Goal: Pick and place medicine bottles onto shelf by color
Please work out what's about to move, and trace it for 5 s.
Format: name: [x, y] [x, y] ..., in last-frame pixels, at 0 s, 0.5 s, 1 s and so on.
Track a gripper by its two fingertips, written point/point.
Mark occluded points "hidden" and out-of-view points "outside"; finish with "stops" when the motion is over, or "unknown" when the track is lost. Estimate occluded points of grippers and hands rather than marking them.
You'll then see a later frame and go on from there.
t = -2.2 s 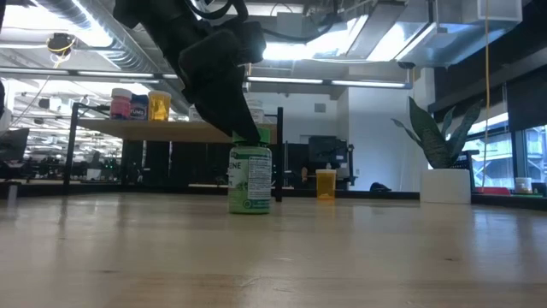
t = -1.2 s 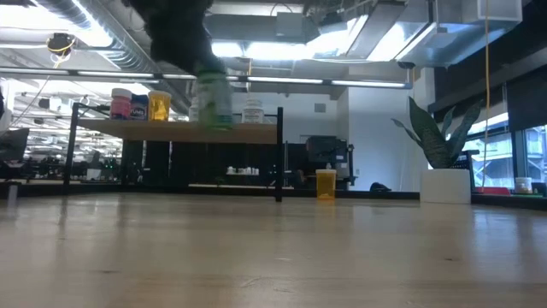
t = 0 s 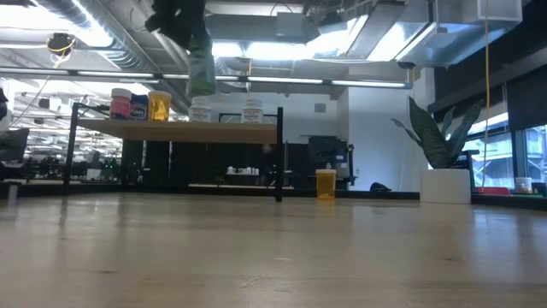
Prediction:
green supplement bottle: [201, 69] [197, 95] [197, 101] stops
robot's left gripper: [201, 53]/[211, 48] [197, 81]/[208, 78] [197, 89]/[208, 87] [195, 90]/[209, 87] [191, 79]/[208, 75] [194, 42]/[205, 33] [181, 27]/[176, 7] [169, 27]/[166, 5] [168, 26]/[165, 4] [168, 27]/[166, 4] [169, 27]/[170, 6]
robot's right gripper: outside outside outside outside outside outside outside outside [312, 15]/[328, 25] [320, 89]/[336, 92] [319, 136]/[325, 137]

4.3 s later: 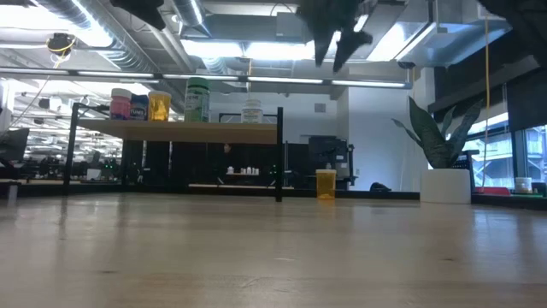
robot's left gripper: [168, 26]/[166, 4] [169, 27]/[170, 5] [162, 34]/[163, 22] [158, 22]/[161, 14] stops
robot's right gripper: [318, 64]/[335, 70] [319, 122]/[330, 123] [317, 137]/[321, 139] [316, 135]/[320, 138] [316, 135]/[319, 138] [315, 135]/[320, 138] [315, 133]/[319, 139] [322, 139]/[327, 146] [318, 154]/[324, 158] [320, 156]/[326, 158] [322, 164]/[328, 166]

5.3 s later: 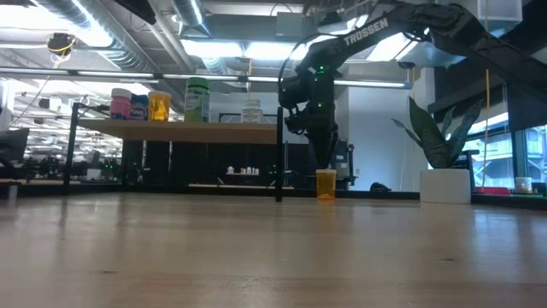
orange pill bottle with white cap: [326, 184] [326, 184] [326, 184] [327, 178] [331, 163] [335, 148] [323, 115] [301, 71] [279, 27] [264, 21] [248, 21]
robot's left gripper: [160, 21]/[158, 16] [160, 21]/[158, 16] [160, 21]/[158, 16] [160, 21]/[158, 16] [160, 21]/[158, 16] [160, 21]/[158, 16] [160, 21]/[158, 16] [160, 21]/[156, 16] [162, 19]/[161, 10] [166, 15]/[168, 3] [182, 14]/[186, 4]
robot's right gripper: [320, 166]/[325, 167] [323, 177]/[329, 178] [323, 177]/[327, 178] [323, 177]/[327, 178] [325, 177]/[329, 178] [331, 154]/[334, 154] [337, 98]/[340, 102] [316, 35]/[319, 46] [281, 14]/[284, 26] [275, 6]/[276, 16] [253, 28]/[253, 35]

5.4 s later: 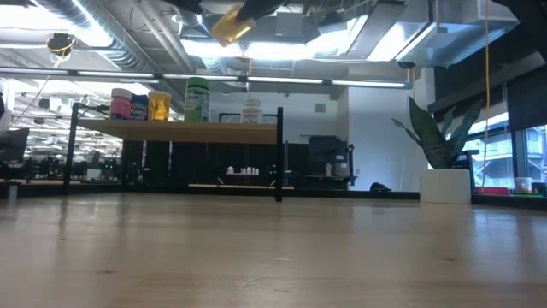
orange pill bottle with white cap: [232, 26] [227, 19] [225, 17] [226, 18] [226, 18] [227, 19] [226, 18] [220, 16] [207, 13] [209, 27] [225, 57]
robot's left gripper: [204, 11]/[205, 0] [223, 20]/[224, 14] [227, 18]/[229, 12] [229, 19]/[230, 16] [231, 23]/[233, 21] [231, 23]/[232, 21] [229, 26]/[230, 25] [223, 23]/[226, 20] [198, 16]/[203, 12] [212, 26]/[220, 19] [225, 63]/[235, 58]
robot's right gripper: [239, 17]/[237, 22] [232, 6]/[230, 12] [232, 6]/[229, 12] [232, 6]/[230, 13] [232, 7]/[230, 13] [232, 6]/[229, 12] outside/[232, 5] outside outside stops

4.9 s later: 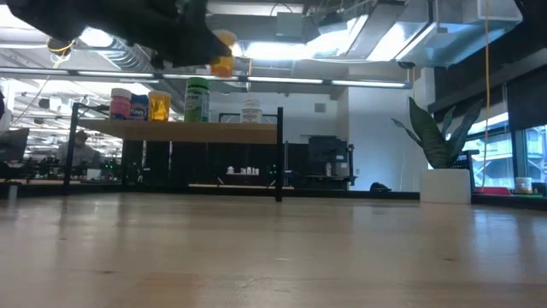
orange pill bottle with white cap: [223, 54] [235, 71] [247, 87] [249, 97] [246, 101] [242, 105] [244, 106] stops
robot's left gripper: [221, 56]/[231, 51] [231, 81]/[244, 76] [243, 94]/[257, 91] [241, 96]/[255, 94] [238, 105]/[252, 104] [237, 105]/[251, 104] [239, 107]/[253, 105] [239, 108]/[253, 105] [243, 108]/[257, 105] stops

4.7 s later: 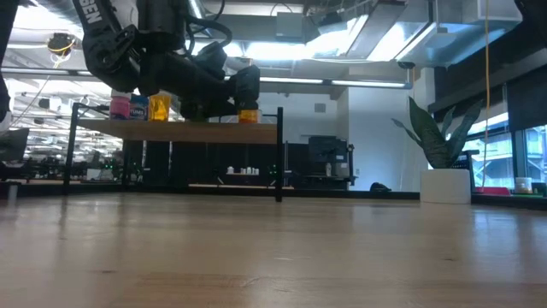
robot's left gripper: [241, 108]/[257, 105] [240, 106]/[259, 102] [240, 101]/[260, 98] [239, 90]/[259, 87] [239, 72]/[259, 71] [255, 56]/[273, 61] [257, 98]/[273, 100] [255, 105]/[271, 107] [260, 92]/[276, 95] [239, 42]/[254, 49] [179, 19]/[193, 29]

